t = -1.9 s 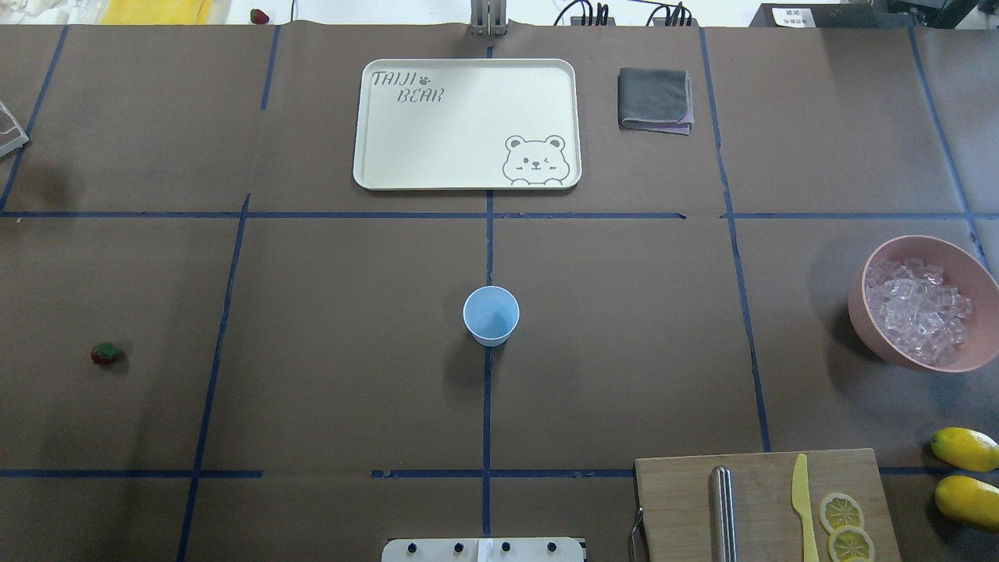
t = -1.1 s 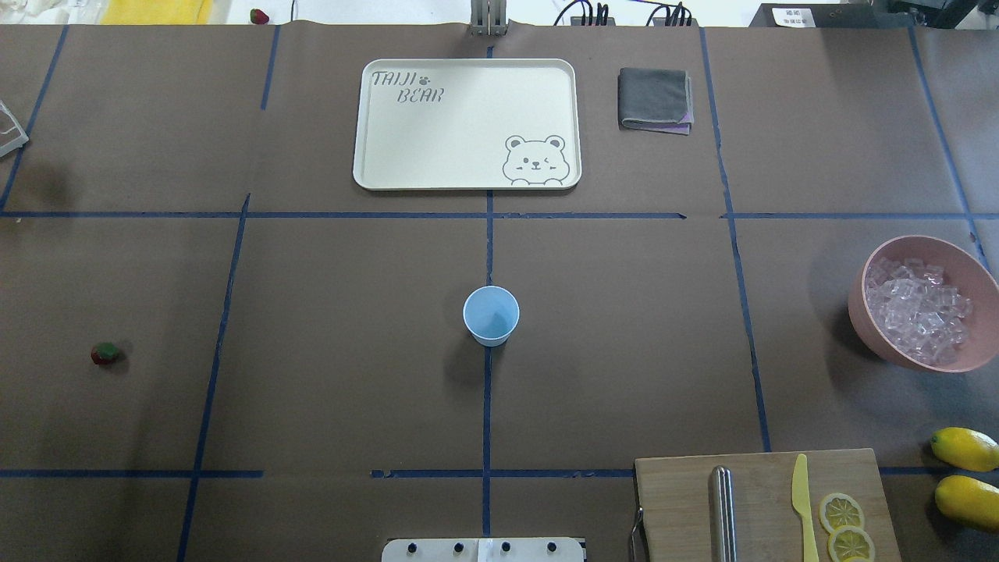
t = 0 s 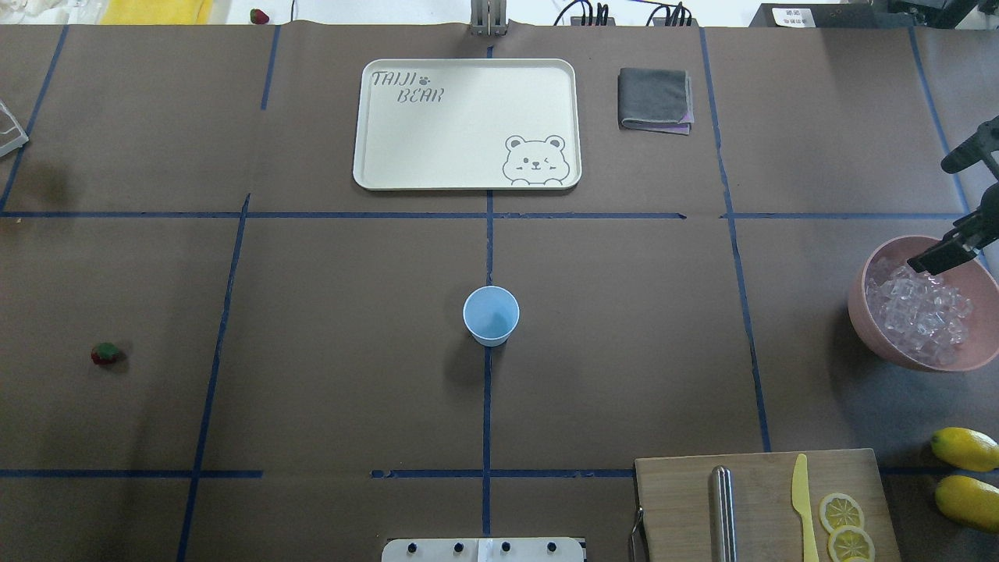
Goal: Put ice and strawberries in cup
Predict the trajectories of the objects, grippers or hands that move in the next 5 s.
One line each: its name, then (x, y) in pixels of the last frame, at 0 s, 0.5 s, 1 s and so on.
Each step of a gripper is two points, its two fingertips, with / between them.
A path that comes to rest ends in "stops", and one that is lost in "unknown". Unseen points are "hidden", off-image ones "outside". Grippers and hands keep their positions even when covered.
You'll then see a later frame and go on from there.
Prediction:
clear ice cube: (907, 297) (907, 297) (907, 297) (907, 297) (908, 297) (919, 298) (902, 264) (812, 240) hidden hidden hidden
robot's right gripper: (913, 265)/(955, 230) (892, 285)/(933, 250) (892, 297)/(930, 263) (891, 301)/(925, 270) (901, 297)/(914, 286) (915, 298)/(927, 287) (903, 259)/(920, 254) (791, 242)/(809, 240) (647, 276)/(666, 274) (527, 296)/(547, 295) (486, 309)/(506, 308)

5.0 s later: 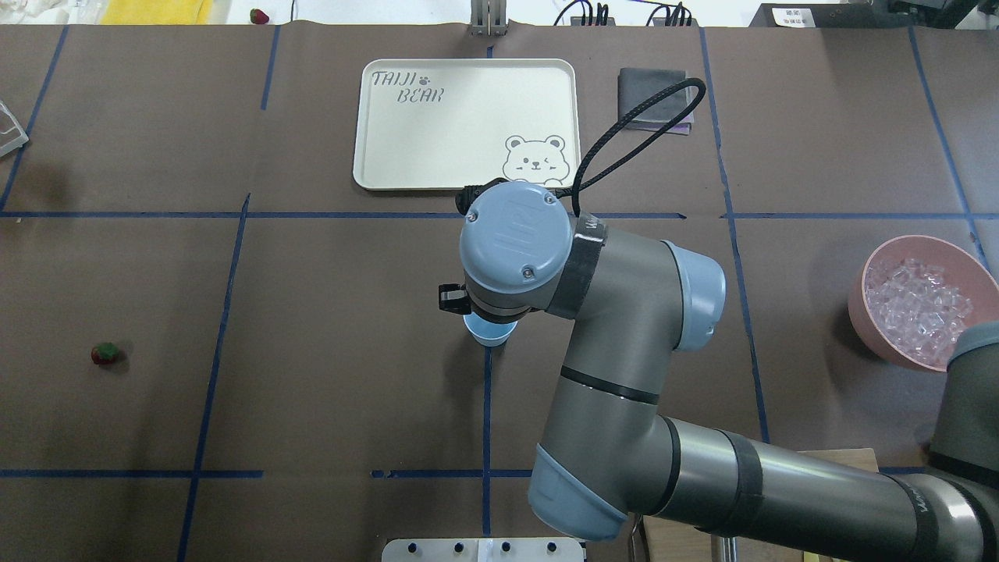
robot's right gripper: (486, 309)/(506, 308) (482, 316)/(503, 315) (462, 314)/(526, 308) (533, 285)/(599, 273) (691, 265)/(755, 244) (833, 258)/(892, 231) (917, 280)/(977, 255) (928, 291)/(988, 275) (917, 309)/(972, 297) (914, 328)/(965, 316) (914, 332)/(962, 321)

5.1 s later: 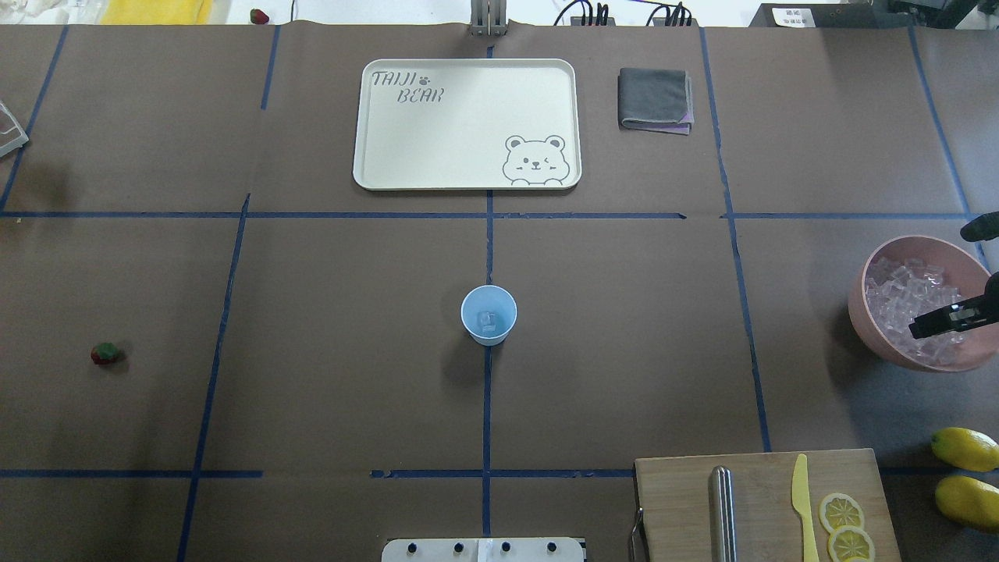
clear ice cube: (927, 326) (927, 326) (927, 326) (929, 309) (884, 269) (750, 254) (702, 258) hidden hidden hidden hidden
robot's right gripper: (913, 332)/(960, 321) (912, 331)/(952, 321) (919, 329)/(938, 324) (923, 312)/(937, 309) (882, 269)/(896, 266) (754, 257)/(769, 254) (581, 270)/(597, 269) (483, 288)/(499, 288) (483, 315)/(499, 314) (475, 317)/(508, 314) (484, 281)/(548, 278)

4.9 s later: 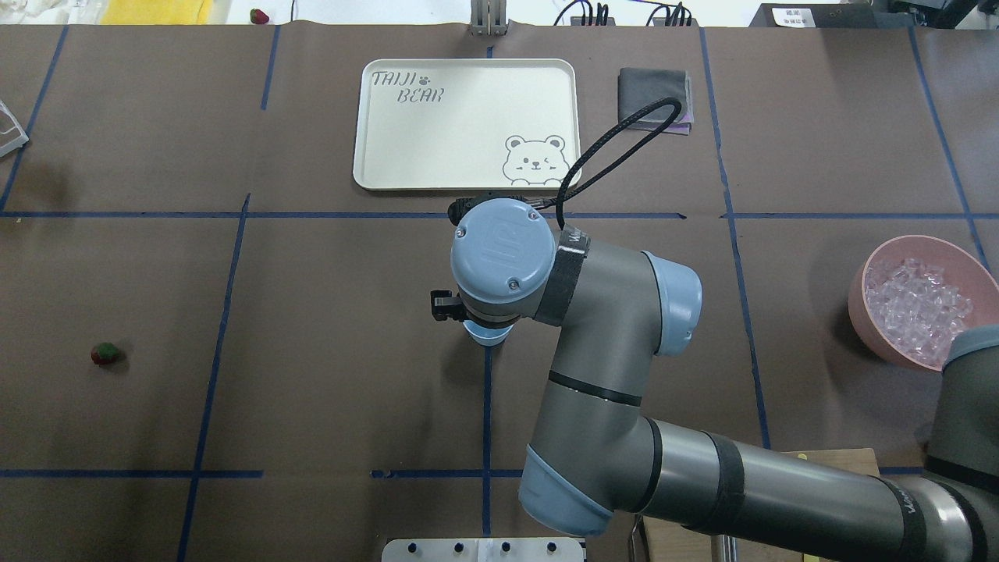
clear ice cube: (938, 301) (938, 301) (938, 301) (938, 301) (938, 301) (938, 301) (938, 301) (938, 301) (938, 301) (937, 300) (891, 285)
robot's right gripper: (468, 299)/(531, 295) (579, 241)/(641, 234) (775, 233)/(832, 219) (886, 261)/(945, 247) (905, 273)/(965, 260) (908, 279)/(960, 267) (915, 297)/(965, 285) (920, 307)/(966, 296) (927, 306)/(954, 300) (932, 301)/(946, 298) (897, 266)/(911, 262)

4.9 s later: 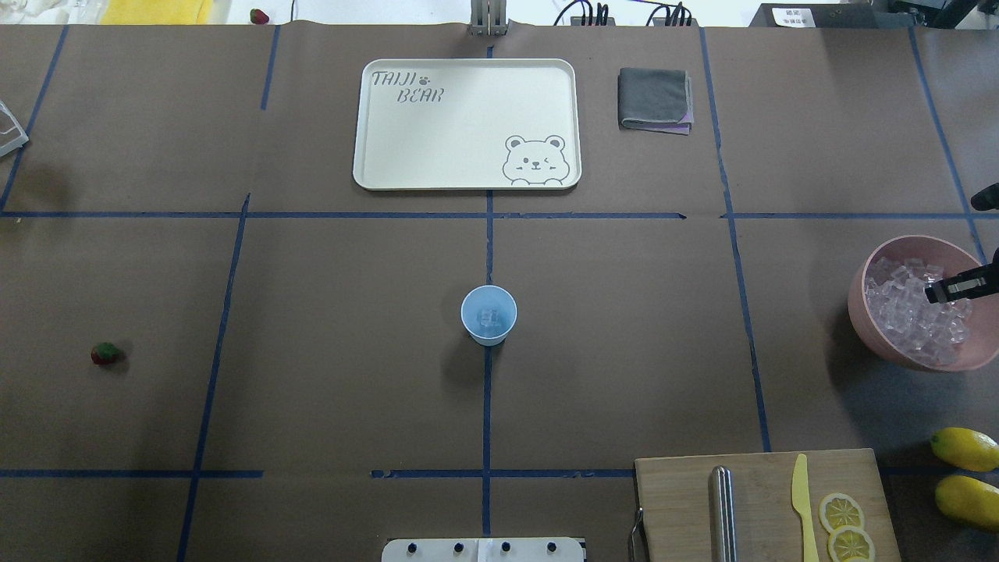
clear ice cube: (932, 295) (788, 258) (623, 246) hidden hidden hidden (489, 325) stops
robot's right gripper: (915, 281)/(929, 277) (802, 244)/(816, 241) (631, 252)/(647, 251) (532, 272)/(549, 271) (481, 286)/(497, 285) (477, 305)/(494, 304) (461, 311)/(516, 306) (498, 263)/(564, 257) (669, 187)/(733, 173) (939, 157)/(995, 131) outside

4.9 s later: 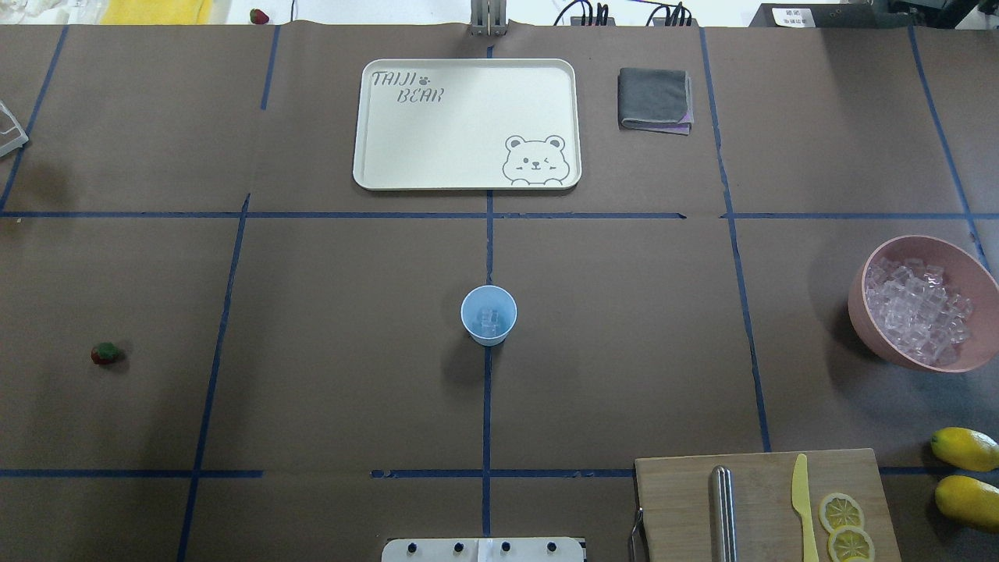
robot's left gripper: outside outside outside outside/(20, 254) outside/(44, 291) (22, 301)/(81, 310) (64, 326)/(121, 335) (72, 343)/(126, 353) (74, 346)/(127, 357) (77, 346)/(129, 356) (84, 348)/(127, 356)

